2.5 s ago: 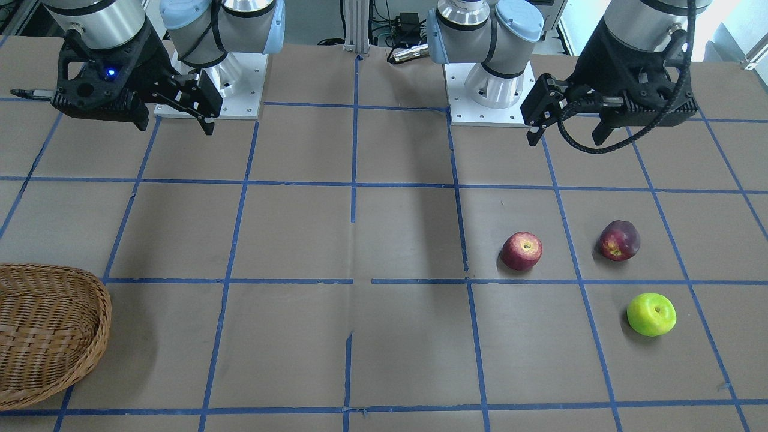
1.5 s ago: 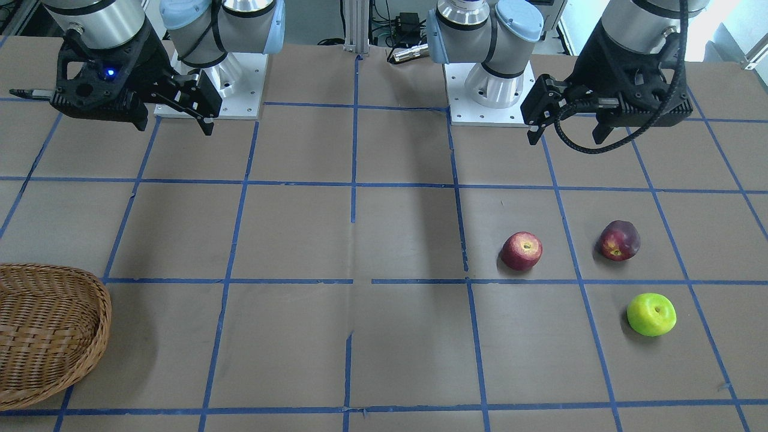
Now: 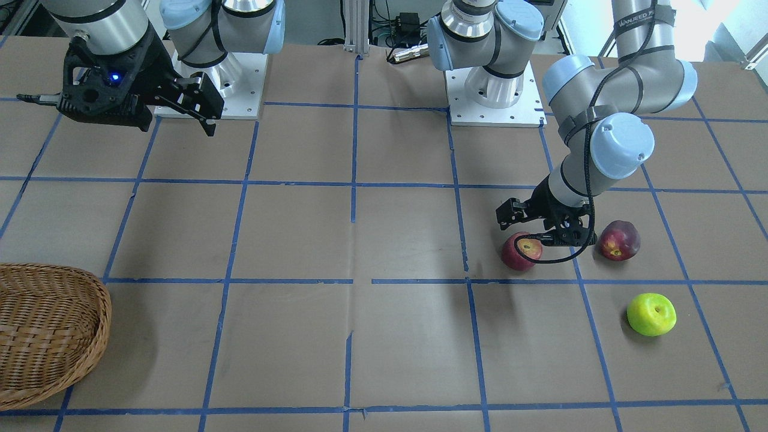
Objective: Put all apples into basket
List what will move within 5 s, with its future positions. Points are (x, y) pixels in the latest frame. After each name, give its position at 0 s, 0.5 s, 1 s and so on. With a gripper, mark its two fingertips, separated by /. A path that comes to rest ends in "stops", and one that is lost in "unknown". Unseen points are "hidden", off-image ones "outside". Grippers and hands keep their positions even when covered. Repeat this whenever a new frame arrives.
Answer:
red apple: (522, 251) (522, 253) (521, 254) (512, 259) (467, 270) (381, 275) (357, 281) (349, 283) stops
robot's left gripper: (542, 226)/(502, 226) (533, 238)/(495, 238) (535, 251)/(497, 251) (533, 257)/(501, 255) (479, 271)/(447, 271) (386, 273)/(350, 268) (377, 273)/(334, 270) (452, 274)/(405, 275) (622, 254)/(580, 261) (672, 243)/(634, 241) (651, 238)/(615, 227)
robot's right gripper: (211, 132)/(151, 127) (211, 132)/(151, 127) (211, 132)/(152, 127) (211, 133)/(151, 128) (210, 133)/(150, 129) (204, 138)/(144, 134) (207, 152)/(150, 147) (219, 176)/(161, 173) (306, 225)/(253, 223) (352, 255)/(305, 248) (369, 276)/(325, 269)

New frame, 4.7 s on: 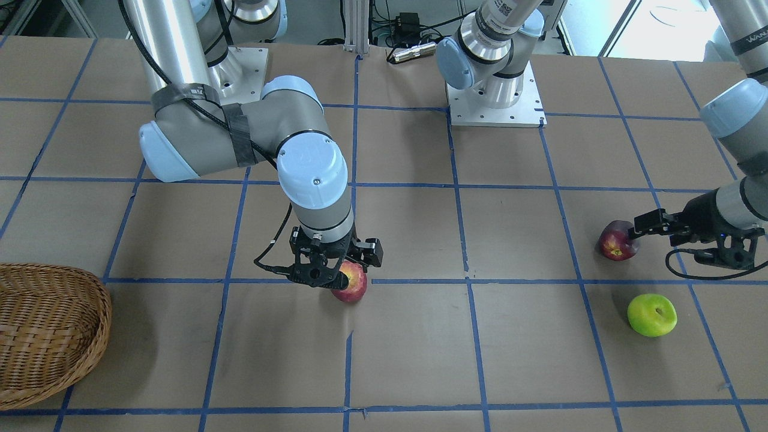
red apple: (349, 283) (349, 284) (348, 285) (342, 286) (329, 288) (198, 290) (50, 293) hidden hidden hidden hidden
dark purple-red apple: (619, 240) (620, 241) (620, 242) (617, 245) (612, 251) (532, 260) (441, 269) (395, 273) (371, 274) stops
robot's left gripper: (668, 242)/(630, 236) (647, 239)/(611, 227) (631, 240)/(597, 229) (628, 243)/(602, 235) (623, 247)/(594, 239) (547, 264)/(516, 260) (446, 262)/(414, 261) (401, 275)/(370, 274) (387, 275)/(345, 272) (420, 281)/(375, 280) (523, 286)/(480, 286)
robot's right gripper: (362, 265)/(317, 258) (370, 279)/(326, 271) (369, 282)/(326, 274) (368, 285)/(329, 279) (358, 287)/(321, 279) (207, 302)/(164, 292) (43, 294)/outside outside outside outside outside

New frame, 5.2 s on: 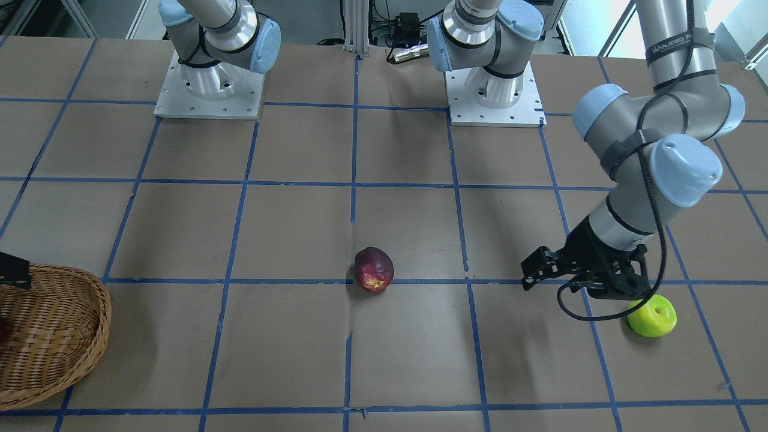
dark purple-red apple: (373, 270) (373, 271) (373, 272) (373, 272) (373, 272) (330, 280) (282, 288) (213, 298) (115, 312) (17, 325) (14, 323)
green apple: (650, 314) (650, 314) (650, 314) (653, 315) (656, 316) (596, 304) (528, 290) (463, 282) (403, 282) (344, 282) (343, 276)
robot's left gripper: (570, 288)/(527, 286) (672, 296)/(623, 289) (684, 322)/(637, 314) (679, 321)/(636, 316) (673, 318)/(633, 315) (653, 310)/(615, 305) (568, 292)/(529, 287) (452, 281)/(412, 277) (364, 275)/(325, 275) (379, 279)/(335, 282) (406, 282)/(359, 286)
robot's right gripper: (30, 283)/outside (218, 269)/(158, 283) (357, 256)/(307, 271) (400, 255)/(357, 270) (397, 256)/(356, 270) (393, 259)/(354, 271) (361, 276)/(323, 285) (209, 286)/(164, 283) (57, 286)/(7, 282) (36, 318)/outside (48, 318)/(4, 315)

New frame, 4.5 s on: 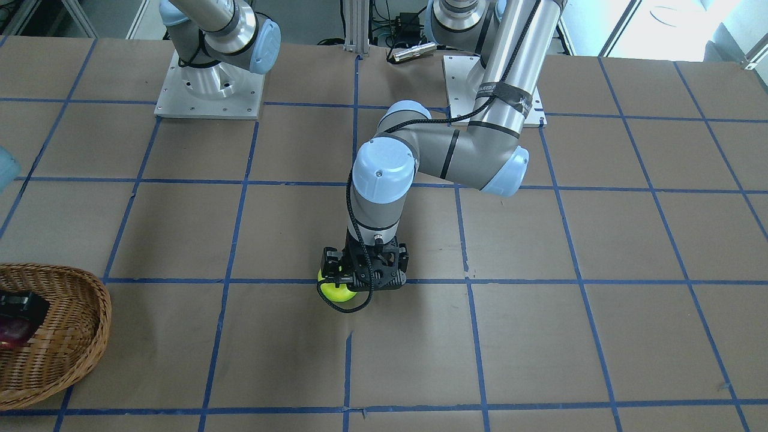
green apple: (340, 282) (343, 275) (343, 275) (343, 275) (343, 275) (344, 276) (344, 277) (343, 278) (338, 280) (334, 281) (247, 291)
robot's left gripper: (381, 281)/(337, 283) (410, 281)/(363, 285) (513, 234)/(460, 233) (562, 163)/(504, 160) (573, 150)/(514, 148) (576, 158)/(518, 157) (588, 150)/(531, 150) (591, 150)/(534, 151) (589, 151)/(531, 152) (586, 152)/(529, 153) (596, 144)/(538, 146)
robot's right gripper: (38, 318)/outside (48, 318)/(3, 314) (41, 309)/outside (51, 280)/outside (180, 255)/(122, 257) (310, 251)/(259, 252) (358, 272)/(311, 270) (367, 280)/(323, 276) (363, 274)/(322, 270) (360, 276)/(323, 273) (283, 285)/(238, 279)

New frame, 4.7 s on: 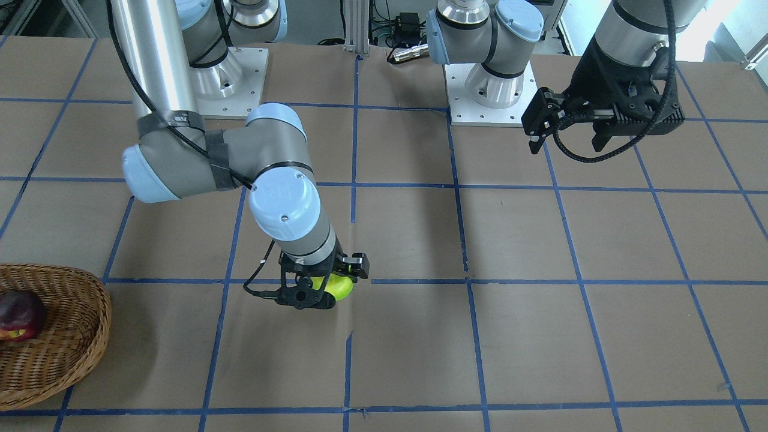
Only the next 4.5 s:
green apple: (332, 282) (201, 296) (70, 309) (40, 319) (50, 318) (65, 313) (68, 316) stops
robot's right gripper: (352, 277)/(313, 274) (222, 290)/(174, 283) (89, 302)/(36, 301) (61, 321)/(11, 323) (78, 312)/(31, 314) (69, 306)/(13, 308) (68, 258)/(8, 262) (129, 181)/(62, 188) (209, 128)/(147, 133) (213, 140)/(153, 144)

